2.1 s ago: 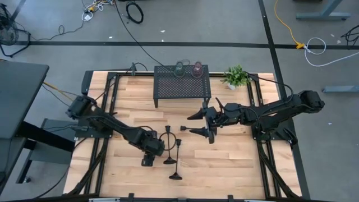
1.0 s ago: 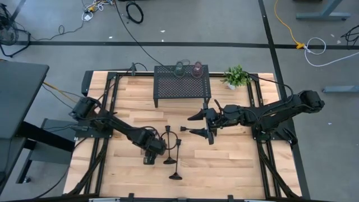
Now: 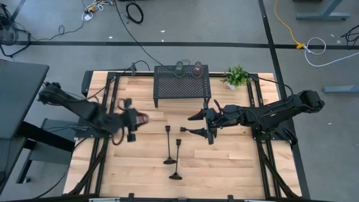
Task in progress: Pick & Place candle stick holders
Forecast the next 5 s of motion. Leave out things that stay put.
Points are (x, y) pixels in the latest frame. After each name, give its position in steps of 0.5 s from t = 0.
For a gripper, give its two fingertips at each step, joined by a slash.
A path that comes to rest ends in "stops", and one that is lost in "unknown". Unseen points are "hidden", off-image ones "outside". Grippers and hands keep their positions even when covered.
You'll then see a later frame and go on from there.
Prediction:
pink glass candle holder: (141, 120) (129, 103) (134, 98) (143, 89) (150, 81) (159, 75) (162, 72) stops
robot's left gripper: (147, 114)/(148, 120) (134, 95)/(136, 101) (137, 88)/(140, 93) (147, 81)/(149, 85) (156, 75)/(157, 79) (163, 69)/(164, 73) (167, 65)/(168, 68) stops

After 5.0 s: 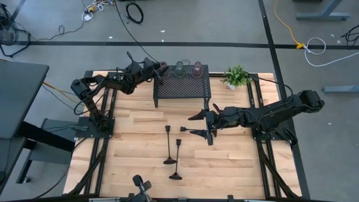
black candlestick holder: (198, 129) (198, 129) (198, 129) (198, 129) (198, 129) (198, 129) (198, 129) (198, 129) (198, 128) (195, 127) (189, 111)
robot's left gripper: (166, 63)/(169, 67) (165, 62)/(168, 66) (164, 61)/(170, 67) (164, 58)/(169, 67) (159, 75)/(160, 86) (157, 110)/(152, 122) (158, 124)/(152, 137) (157, 129)/(151, 142) stops
robot's right gripper: (189, 132)/(188, 120) (189, 130)/(189, 118) (189, 130)/(189, 118) (189, 130)/(189, 118) (192, 133)/(194, 122) (192, 133)/(196, 123) (197, 133)/(199, 125) (192, 131)/(194, 125) (194, 129)/(195, 129) (192, 128)/(192, 128) (181, 107)/(181, 106)

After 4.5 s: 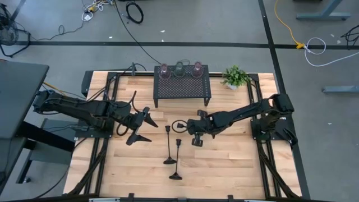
black candlestick holder: (196, 128) (190, 112) (183, 96) (186, 84) (195, 80) (190, 80) (185, 79) (184, 80) (183, 81) stops
robot's right gripper: (192, 129)/(192, 129) (182, 108)/(182, 108) (173, 91)/(173, 91) (178, 79)/(178, 79) (193, 76)/(193, 76) (185, 74)/(185, 74) (181, 75)/(181, 75) (176, 75)/(176, 75) (176, 76)/(176, 75) (176, 76)/(177, 73) (175, 79)/(177, 71)

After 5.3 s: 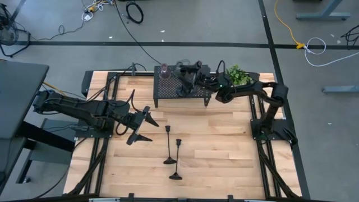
black candlestick holder: (169, 146) (169, 146) (169, 146) (169, 146) (169, 146) (169, 146) (168, 146) (159, 144) (161, 143) (158, 126) (158, 111)
robot's left gripper: (159, 126)/(153, 140) (159, 126)/(153, 140) (159, 126)/(153, 140) (159, 127)/(161, 136) (163, 136)/(169, 142) (164, 136)/(172, 141) (165, 136)/(170, 138) (167, 138)/(167, 139) (174, 141)/(174, 142) (170, 120)/(170, 120) (154, 101)/(154, 101)
robot's right gripper: (178, 76)/(180, 66) (183, 87)/(182, 76) (187, 141)/(183, 129) (191, 154)/(190, 142) (192, 154)/(192, 142) stops

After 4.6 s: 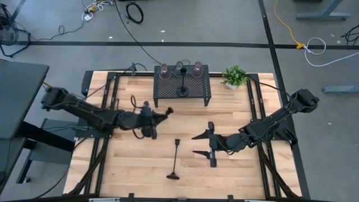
black candlestick holder: (157, 122) (158, 109) (159, 96) (159, 82) (162, 81) (165, 80) (167, 79) stops
robot's left gripper: (168, 116)/(168, 116) (151, 96)/(151, 96) (154, 84)/(154, 85) (164, 77)/(164, 77) (170, 73)/(170, 73) (171, 71)/(172, 72) (171, 71)/(171, 72) (171, 70)/(172, 71) (171, 68)/(173, 74) stops

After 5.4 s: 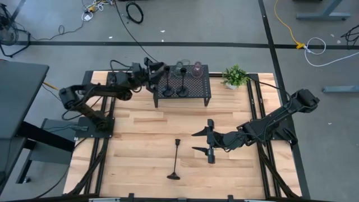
robot's left gripper: (164, 63)/(165, 70) (162, 89)/(156, 95) (165, 133)/(162, 135) (166, 142)/(168, 144) (166, 155)/(169, 156) (172, 157)/(174, 157) (176, 155)/(179, 156) (177, 160)/(180, 161) (179, 158)/(182, 159) (178, 159)/(181, 160) (177, 161)/(178, 161)

